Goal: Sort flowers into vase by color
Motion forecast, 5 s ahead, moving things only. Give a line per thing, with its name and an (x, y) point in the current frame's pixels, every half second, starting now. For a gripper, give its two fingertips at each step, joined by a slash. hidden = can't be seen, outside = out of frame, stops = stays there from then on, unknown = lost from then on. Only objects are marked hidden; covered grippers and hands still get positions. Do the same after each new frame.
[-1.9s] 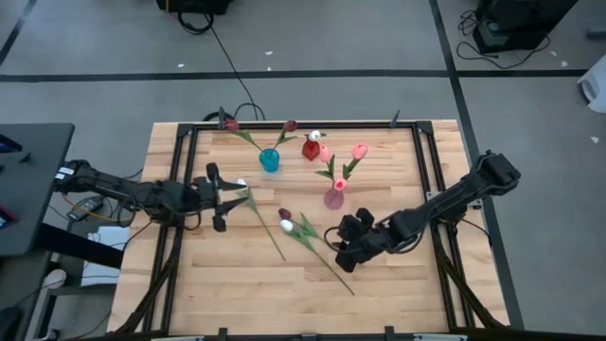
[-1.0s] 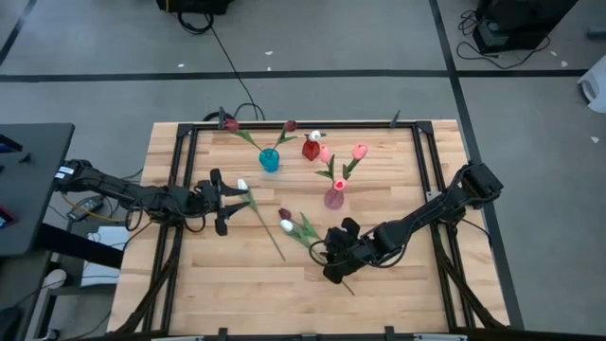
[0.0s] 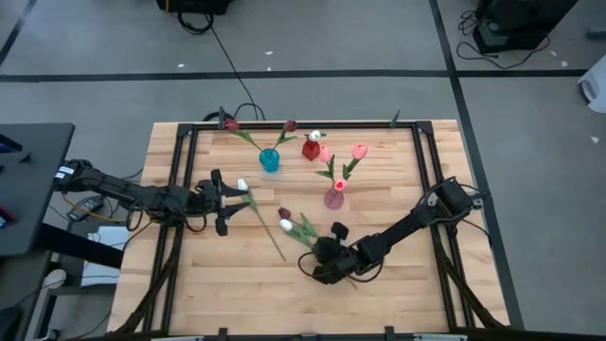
white tulip with broad leaves: (315, 254) (316, 245) (317, 237) (318, 228) (307, 228) (297, 228) (289, 228) (293, 227) (297, 226) (313, 223) (336, 218)
robot's left gripper: (248, 193)/(250, 203) (250, 198)/(250, 208) (260, 210)/(260, 219) (268, 213)/(267, 223) (295, 227)/(293, 239) (299, 227)/(297, 239) (299, 231)/(298, 232) (299, 228)/(299, 228) (303, 230)/(303, 230) (302, 225)/(302, 231) (296, 220)/(296, 228)
robot's right gripper: (313, 250)/(315, 245) (317, 240)/(317, 240) (323, 229)/(323, 229) (324, 229)/(324, 228) (294, 231)/(294, 231) (287, 228)/(288, 228) (286, 228)/(286, 226) (296, 230)/(298, 224) (294, 227)/(296, 222) (297, 228)/(297, 228) (329, 221)/(329, 220)

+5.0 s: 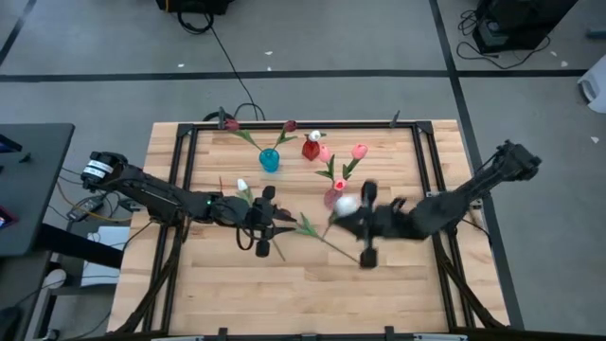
white tulip with broad leaves: (336, 218) (351, 153) (365, 89) (348, 78) (326, 83) (323, 91) (322, 101) (320, 113) (321, 119) (324, 119) (328, 119)
robot's left gripper: (296, 220)/(296, 228) (294, 215)/(294, 223) (274, 193)/(274, 200) (264, 188)/(265, 196) (257, 185)/(259, 192) (250, 181)/(252, 188) stops
robot's right gripper: (329, 221)/(329, 220) (359, 137)/(359, 137) (358, 92)/(358, 92) (344, 82)/(344, 81) (321, 85)/(321, 85) (318, 93)/(318, 93) (322, 101)/(322, 100) (317, 113)/(318, 111) (321, 131)/(324, 124) (347, 130)/(350, 123) (358, 124)/(363, 115)

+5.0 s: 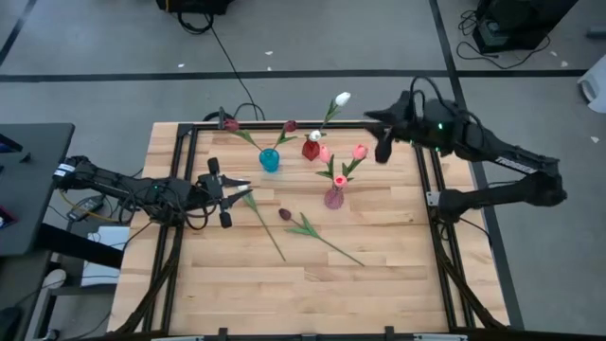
dark red tulip: (320, 238) (320, 238) (320, 238) (320, 238) (320, 238) (319, 238) (316, 234) (299, 232) (284, 235) (278, 237) (278, 237)
robot's left gripper: (250, 182)/(252, 189) (251, 183)/(252, 190) (251, 183)/(252, 190) (252, 186)/(253, 193) (251, 187)/(253, 194) (251, 189)/(252, 196) (254, 194)/(254, 201) (262, 218)/(261, 224) (284, 237)/(282, 243) (290, 241)/(288, 247) (292, 239)/(290, 245)
robot's right gripper: (358, 124)/(363, 115) (333, 210)/(332, 197) (325, 255)/(328, 245) (323, 253)/(327, 246) (318, 242)/(321, 237) (318, 239)/(320, 233) (318, 237)/(318, 236) (299, 235)/(299, 235) (287, 237)/(287, 236) (288, 241)/(288, 240) (287, 242)/(288, 242)

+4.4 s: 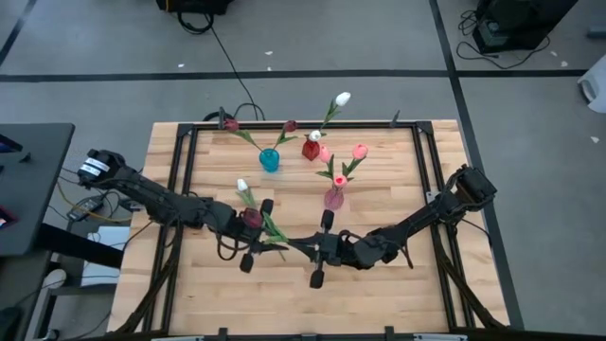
dark red tulip: (278, 237) (278, 237) (278, 237) (277, 237) (257, 209) (252, 184) (257, 161) (262, 148) stops
robot's left gripper: (290, 242)/(288, 248) (292, 239)/(290, 245) (295, 239)/(294, 245) (295, 241)/(295, 242) (279, 219)/(279, 220) (261, 172)/(261, 172) (260, 150)/(260, 150) (266, 150)/(267, 150) (259, 150)/(263, 158) (249, 155)/(253, 163) (244, 163)/(248, 172)
robot's right gripper: (288, 241)/(288, 240) (288, 242)/(288, 241) (286, 240)/(286, 240) (286, 241)/(286, 240) (304, 243)/(308, 234) (300, 236)/(302, 228) (302, 236)/(304, 229) (300, 238)/(302, 231) (300, 237)/(302, 230) (292, 234)/(294, 227) (275, 244)/(277, 237)

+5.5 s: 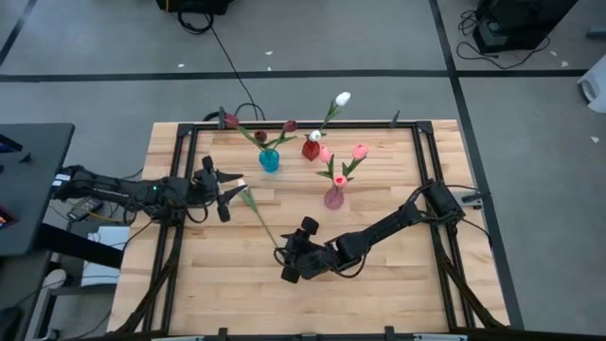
white tulip with pale leaves: (260, 219) (260, 219) (260, 219) (244, 235) (258, 220) (268, 208) (269, 195) (265, 192) (254, 196) (252, 198) (258, 204)
robot's left gripper: (243, 175)/(247, 184) (245, 186)/(248, 194) (245, 186)/(248, 194) (246, 187)/(248, 195) (248, 197)/(248, 206) (248, 212)/(246, 221) (255, 218)/(253, 227) (260, 200)/(260, 208) (260, 201)/(259, 209) (260, 197)/(259, 204) (263, 202)/(263, 203)
robot's right gripper: (276, 248)/(281, 236) (275, 258)/(279, 247) (273, 251)/(278, 242) (282, 250)/(282, 249) (291, 238)/(291, 238) (302, 231)/(302, 231) (305, 223)/(305, 223) (304, 225)/(304, 225) (295, 227)/(295, 227) (294, 228)/(294, 228) (284, 234)/(288, 228)

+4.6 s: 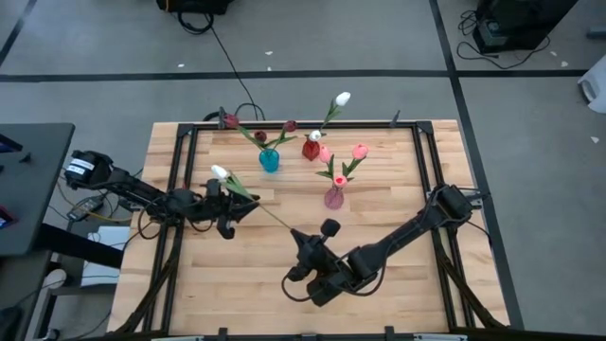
white tulip with pale leaves: (252, 198) (260, 205) (267, 212) (273, 217) (281, 221) (294, 204) (303, 172) (308, 140) (314, 109) (330, 90) (348, 74)
robot's left gripper: (260, 197)/(259, 203) (268, 206)/(268, 207) (278, 216)/(278, 217) (283, 220)/(283, 221) (282, 216)/(282, 223) (274, 210)/(273, 220) (271, 212)/(271, 221) (258, 193)/(259, 202) (253, 191)/(254, 200) (239, 179)/(241, 188) (237, 178)/(239, 187)
robot's right gripper: (293, 229)/(293, 229) (282, 234)/(286, 227) (276, 225)/(281, 218) (277, 220)/(278, 218) (282, 222)/(283, 221) (303, 221)/(303, 220) (324, 129)/(324, 128) (326, 81)/(326, 80) (310, 101)/(310, 101) (313, 113)/(314, 112) (310, 109)/(311, 109)

